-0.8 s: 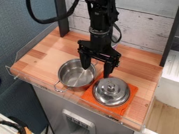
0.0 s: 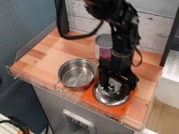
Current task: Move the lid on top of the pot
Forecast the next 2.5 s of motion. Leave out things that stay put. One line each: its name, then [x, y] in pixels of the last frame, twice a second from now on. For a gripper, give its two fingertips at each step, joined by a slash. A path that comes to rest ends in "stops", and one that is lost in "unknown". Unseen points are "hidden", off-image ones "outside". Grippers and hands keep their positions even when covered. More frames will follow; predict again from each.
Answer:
silver pot lid: [111, 91] [111, 93] [112, 92] [96, 74] [76, 72] [76, 73]
black robot gripper: [103, 88]/[121, 99] [106, 90]/[118, 97] [108, 88]/[116, 91] [92, 70]/[99, 72] [70, 68]/[77, 70] [72, 72]/[79, 73]

